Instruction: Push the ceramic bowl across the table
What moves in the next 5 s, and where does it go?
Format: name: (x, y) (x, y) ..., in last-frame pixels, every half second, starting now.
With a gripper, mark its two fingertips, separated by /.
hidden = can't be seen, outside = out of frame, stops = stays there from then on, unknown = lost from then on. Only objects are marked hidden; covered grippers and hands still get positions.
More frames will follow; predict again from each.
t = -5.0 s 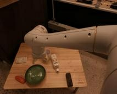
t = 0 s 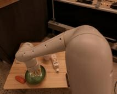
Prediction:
robot's right gripper: (37, 74)/(38, 73) (37, 76)/(38, 75) (37, 77)/(38, 77) (37, 79)/(38, 78) (38, 80)/(38, 79) (38, 81)/(39, 80) (39, 81)/(40, 80) (39, 81)/(40, 80) (40, 80)/(40, 80) (40, 80)/(41, 80) (41, 80)/(41, 79)

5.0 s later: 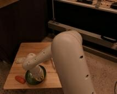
green ceramic bowl: (36, 75) (37, 75) (38, 75) (39, 76) (40, 76) (41, 77) (42, 77) (43, 77) (44, 78) (46, 78) (47, 78)
robot's right gripper: (41, 80)/(41, 79) (41, 80)/(42, 79) (42, 80)/(43, 79) (44, 80)/(44, 80) (46, 80)/(46, 79) (47, 79)/(48, 79) (48, 79)/(49, 79) (49, 79)/(50, 78) (50, 78)/(50, 78) (51, 76)/(52, 76) (52, 76)/(53, 76)

